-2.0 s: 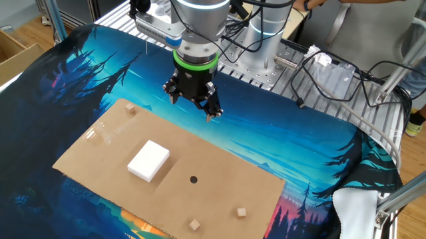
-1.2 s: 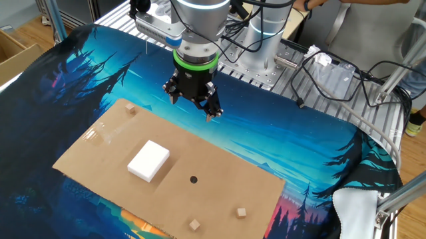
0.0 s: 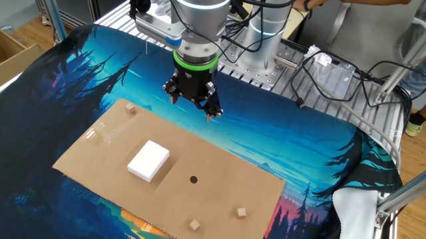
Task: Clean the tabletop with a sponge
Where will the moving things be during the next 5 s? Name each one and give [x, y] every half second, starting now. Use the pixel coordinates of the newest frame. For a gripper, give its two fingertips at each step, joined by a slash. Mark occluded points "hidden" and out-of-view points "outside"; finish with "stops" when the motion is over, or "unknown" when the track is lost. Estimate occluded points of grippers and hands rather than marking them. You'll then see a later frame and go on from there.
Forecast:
gripper: [208, 119]/[175, 102] [206, 118]/[177, 104] [199, 117]/[186, 111] [192, 114]/[192, 114] stops

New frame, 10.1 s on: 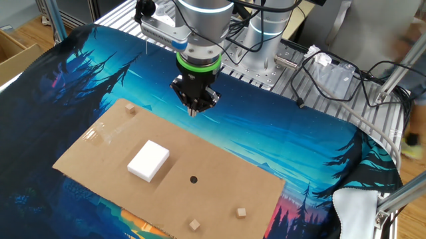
gripper: [193, 114]/[193, 114] [193, 114]/[193, 114] [192, 114]/[192, 114] [184, 116]/[184, 116] [173, 123]/[173, 123] [163, 131]/[163, 131] [156, 136]/[156, 136] [149, 144]/[149, 144] [148, 148]/[148, 148] [152, 151]/[145, 148] [155, 154]/[143, 148]

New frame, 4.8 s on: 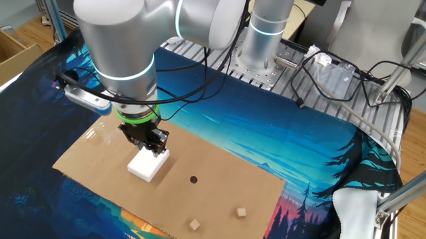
gripper: [155, 154]/[143, 148] [154, 155]/[142, 149] [157, 157]/[139, 146] [160, 158]/[136, 144] [160, 158]/[137, 144] [163, 158]/[133, 141] [163, 158]/[133, 142] [160, 157]/[136, 145] stops

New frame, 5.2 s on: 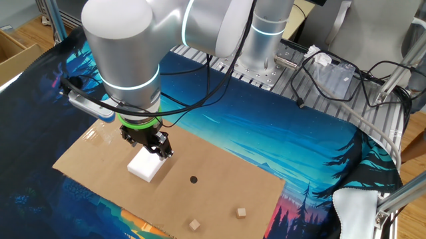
gripper: [161, 157]/[136, 145] [161, 157]/[136, 144] [161, 158]/[136, 144] [164, 161]/[134, 144] [163, 168]/[133, 150] [158, 169]/[132, 155] [157, 168]/[133, 156] [157, 168]/[133, 156] [154, 167]/[136, 158] [152, 166]/[134, 157] [150, 165]/[132, 156]

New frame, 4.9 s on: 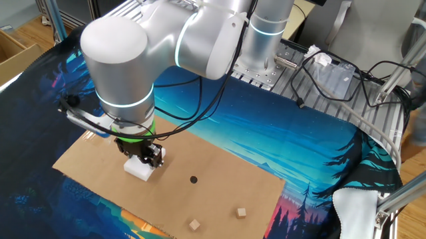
white sponge: [145, 160] [140, 158] [134, 153] [132, 153] [130, 154] [130, 154] [132, 155] [147, 159] [169, 165] [190, 168] [186, 169]
gripper: [151, 166]/[133, 157] [147, 163]/[129, 155] [141, 158]/[122, 150] [137, 158]/[118, 151] [137, 161]/[119, 154] [138, 161]/[120, 154] [141, 164]/[122, 156] [152, 167]/[134, 158] [177, 173]/[160, 163] [195, 176]/[179, 164] [190, 177]/[173, 165]

